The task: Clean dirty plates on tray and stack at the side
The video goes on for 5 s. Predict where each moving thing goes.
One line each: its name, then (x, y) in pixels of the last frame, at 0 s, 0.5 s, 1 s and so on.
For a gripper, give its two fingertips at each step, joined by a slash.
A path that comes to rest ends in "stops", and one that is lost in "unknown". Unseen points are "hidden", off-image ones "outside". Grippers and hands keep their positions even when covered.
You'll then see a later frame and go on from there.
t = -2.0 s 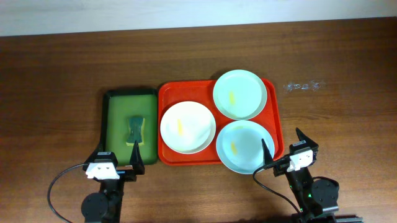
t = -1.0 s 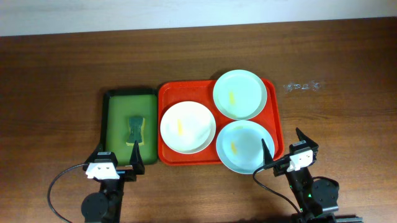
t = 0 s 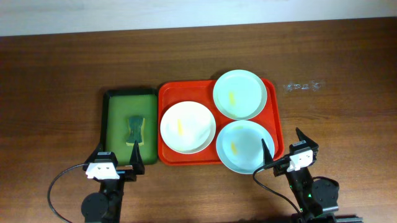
robot's left gripper: (103, 142)/(135, 141) (103, 142)/(135, 141) (103, 142)/(135, 141) (103, 142)/(135, 141) (103, 142)/(135, 141) (103, 142)/(135, 141) (103, 142)/(135, 141) (103, 142)/(135, 141) (103, 142)/(135, 141) (80, 137)/(121, 136) (84, 119)/(124, 116)
robot's right gripper: (264, 139)/(295, 130) (264, 139)/(295, 130) (264, 139)/(295, 130) (264, 139)/(295, 130) (264, 139)/(295, 130) (267, 138)/(299, 130) (267, 138)/(299, 130) (267, 138)/(299, 130) (267, 138)/(299, 130) (275, 134)/(310, 126) (254, 111)/(282, 104)

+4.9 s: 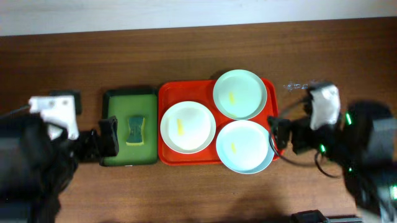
robot's left gripper: (74, 120)/(117, 118) (106, 124)/(139, 119) (115, 129)/(140, 123) (124, 125)/(124, 125) (123, 128)/(125, 127) (123, 126)/(125, 126) (123, 126)/(126, 125) (122, 127)/(126, 125) (122, 132)/(132, 129) (122, 129)/(132, 126) (126, 125)/(136, 123)
robot's right gripper: (266, 116)/(298, 107) (232, 118)/(245, 121) (224, 117)/(243, 118) (225, 116)/(228, 116) (215, 117)/(221, 118) (214, 119)/(218, 120) (210, 120)/(216, 122) (212, 123)/(212, 123) stops

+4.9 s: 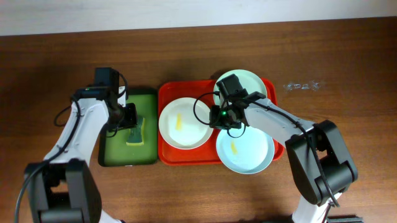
green and yellow sponge: (136, 130) (136, 130) (136, 130) (132, 126) (127, 122) (125, 120) (126, 121) (127, 121) (131, 121) (143, 122) (160, 124)
robot's left gripper: (124, 125)/(134, 123) (131, 128)/(140, 127) (133, 130)/(143, 129) (137, 132)/(139, 132) (127, 114)/(127, 114) (126, 119)/(126, 119) (126, 118)/(126, 118) (126, 118)/(126, 118) (131, 119)/(131, 119) (143, 120)/(143, 120) (171, 121)/(171, 121)
robot's right gripper: (213, 123)/(213, 123) (213, 123)/(213, 123) (213, 123)/(213, 124) (213, 124)/(213, 124) (214, 126)/(214, 126) (214, 126)/(214, 126) (214, 126)/(214, 126) (216, 129)/(216, 129) (216, 130)/(216, 130) (216, 130)/(216, 130) (218, 132)/(218, 132)

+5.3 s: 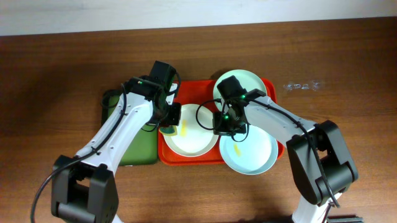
green and yellow sponge: (168, 125) (169, 124) (170, 123) (173, 125) (178, 127) (176, 126) (172, 129) (177, 127) stops
robot's left gripper: (171, 121)/(171, 121) (171, 121)/(171, 121) (171, 119)/(171, 119) (175, 118)/(175, 118) (177, 125)/(177, 125) (187, 120)/(187, 120) (172, 131)/(172, 131) (191, 134)/(191, 134) (176, 116)/(176, 116) (187, 126)/(187, 126) (178, 120)/(178, 120)

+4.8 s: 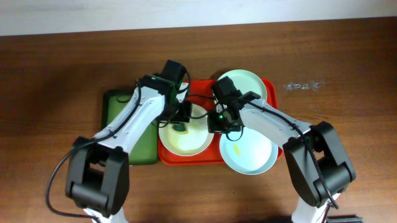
white plate: (187, 129) (187, 129) (187, 129) (187, 129) (187, 129) (187, 129) (187, 129) (187, 129) (188, 130) (190, 130) (174, 116)
green and yellow sponge: (180, 124) (176, 131) (187, 129) (159, 130) (141, 136) (138, 141) stops
robot's left gripper: (183, 121)/(183, 121) (177, 128)/(177, 128) (189, 128)/(189, 128) (150, 128)/(150, 128) (139, 131)/(139, 131) (136, 142)/(140, 141) (112, 113)/(136, 108) (83, 121)/(118, 105) stops
robot's right gripper: (213, 129)/(213, 129) (213, 129)/(213, 129) (213, 129)/(213, 129) (213, 129)/(213, 129) (213, 129)/(213, 129) (213, 129)/(213, 129) (209, 128)/(218, 129) (211, 128)/(216, 129) (212, 127)/(216, 128) (214, 129)/(214, 129) (219, 104)/(220, 104)

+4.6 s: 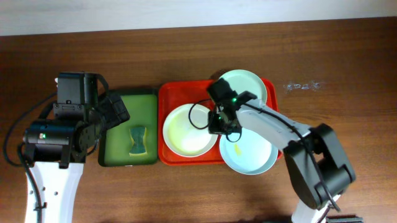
white plate: (190, 130) (170, 113) (150, 95) (139, 80) (140, 66) (149, 91) (215, 76) (303, 95) (314, 107) (309, 112) (309, 112)
robot's right gripper: (218, 129)/(218, 129) (215, 98)/(215, 98) (178, 94)/(179, 94) (161, 66)/(162, 66) (162, 62)/(162, 62) (175, 88)/(175, 88) (237, 74)/(237, 74) (343, 112)/(344, 112) (334, 128)/(334, 128) (327, 122)/(339, 135) (287, 142)/(302, 152)

